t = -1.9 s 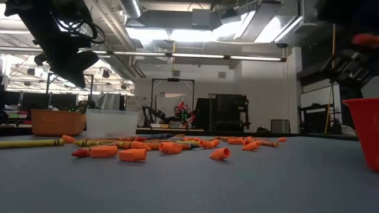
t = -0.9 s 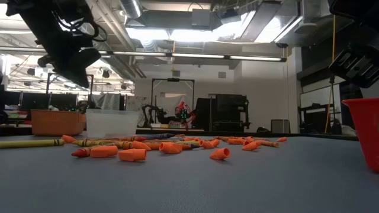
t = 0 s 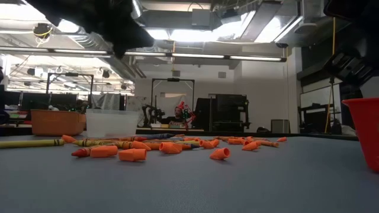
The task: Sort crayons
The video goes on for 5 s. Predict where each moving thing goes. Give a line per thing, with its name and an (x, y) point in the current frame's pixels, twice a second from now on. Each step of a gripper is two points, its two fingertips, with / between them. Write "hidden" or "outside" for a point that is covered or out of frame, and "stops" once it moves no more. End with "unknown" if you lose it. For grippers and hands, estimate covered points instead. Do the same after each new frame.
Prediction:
purple crayon: (153, 137) (153, 137) (153, 137) (153, 137) (153, 137) (153, 136) (154, 136) (156, 105) hidden hidden hidden
robot's left gripper: (156, 44)/(156, 40) (172, 61)/(172, 57) (167, 105)/(166, 103) (150, 134)/(148, 133) (138, 143)/(137, 143) (138, 143)/(137, 143) (138, 143)/(138, 143) (145, 116)/(144, 115) (22, 36)/(20, 33) outside outside
robot's right gripper: outside/(372, 57) (378, 40)/(359, 59) (378, 40)/(359, 59) (378, 40)/(359, 59) (378, 40)/(359, 59) (378, 40)/(359, 60) (370, 42)/(352, 61) (304, 56)/(299, 67) (298, 58)/(293, 66) stops

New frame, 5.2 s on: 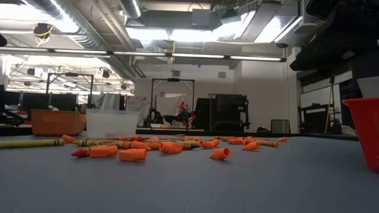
orange crayon: (252, 139) (252, 139) (252, 139) (252, 139) (252, 139) (252, 139) (252, 139) (252, 139) (252, 135) (252, 131) (244, 88)
robot's left gripper: outside outside outside (106, 69)/(103, 64) (137, 81)/(136, 78) (137, 81)/(137, 78) (137, 82)/(137, 79) (137, 82)/(137, 79) (137, 83)/(137, 80) (138, 83)/(138, 80) (140, 81)/(140, 79)
robot's right gripper: (298, 58)/(293, 66) (298, 57)/(293, 66) (272, 59)/(274, 64) (253, 83)/(258, 86) (259, 117)/(264, 118) (260, 135)/(265, 134) (259, 142)/(264, 141) (260, 143)/(263, 143) (261, 143)/(263, 143) (255, 129)/(256, 129) (247, 84)/(247, 85)

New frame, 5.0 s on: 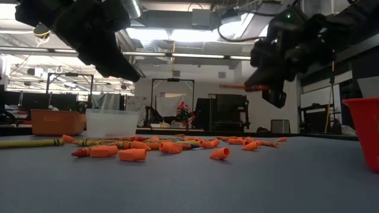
orange crayon: (244, 88) (287, 44) hidden hidden hidden hidden hidden hidden hidden hidden hidden
robot's left gripper: (140, 81)/(140, 79) (160, 76)/(162, 75) (161, 79)/(163, 78) (161, 79)/(162, 78) (161, 79)/(162, 78) (161, 79)/(162, 78) (162, 79)/(164, 77) (174, 82)/(177, 78) (182, 106)/(187, 105) (173, 127)/(177, 128) (165, 133)/(168, 134)
robot's right gripper: (247, 84)/(247, 85) (288, 38)/(286, 41) outside outside outside outside outside outside outside outside outside

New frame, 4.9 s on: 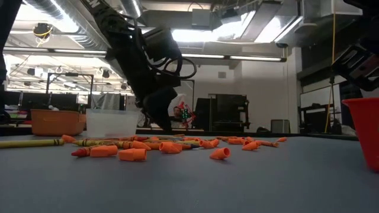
orange crayon: (168, 137) (168, 137) (168, 137) (168, 137) (168, 137) (168, 137) (168, 137) (168, 137) (168, 137) (187, 125) (229, 78)
robot's left gripper: (166, 131)/(170, 132) (165, 133)/(168, 134) (165, 138)/(168, 140) (165, 135)/(168, 136) (175, 126)/(179, 126) (173, 133)/(176, 134) (168, 139)/(171, 140) (166, 141)/(169, 142) (169, 141)/(170, 141) (189, 124)/(189, 124) (232, 77)/(232, 76)
robot's right gripper: outside outside outside outside outside outside outside outside (342, 12)/(321, 31) (288, 25)/(282, 31) (278, 31)/(279, 33)

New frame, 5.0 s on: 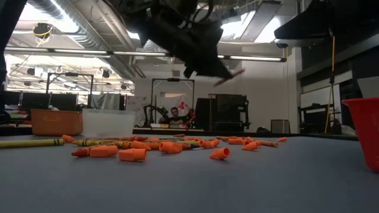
orange crayon: (229, 78) (244, 52) (256, 31) (257, 18) (257, 12) (257, 13) (289, 32) (365, 55) hidden hidden hidden
robot's left gripper: (232, 77)/(232, 76) (248, 49)/(248, 49) (259, 27)/(259, 26) (264, 5)/(265, 5) (264, 5)/(265, 4) (263, 7)/(263, 6) (254, 40)/(258, 35) (244, 62)/(248, 59) (244, 62)/(247, 59) (244, 62)/(247, 59) (243, 64)/(246, 61)
robot's right gripper: (278, 31)/(279, 33) (283, 29)/(282, 33) (282, 15)/(275, 22) outside/(268, 2) outside outside (277, 13)/(277, 14) (363, 51)/(361, 54) outside outside outside

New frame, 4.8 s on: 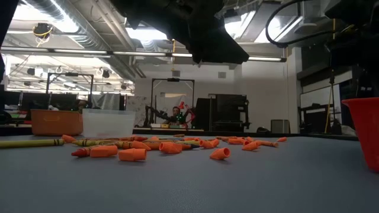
robot's left gripper: (244, 62)/(247, 59) (222, 92)/(224, 89) (181, 120)/(182, 119) (165, 134)/(166, 134) (155, 147)/(155, 148) (159, 146)/(160, 147) (166, 141)/(168, 143) (172, 139)/(174, 141) (171, 140)/(172, 142) (176, 137)/(178, 138) (169, 141)/(170, 142)
robot's right gripper: outside outside outside stops

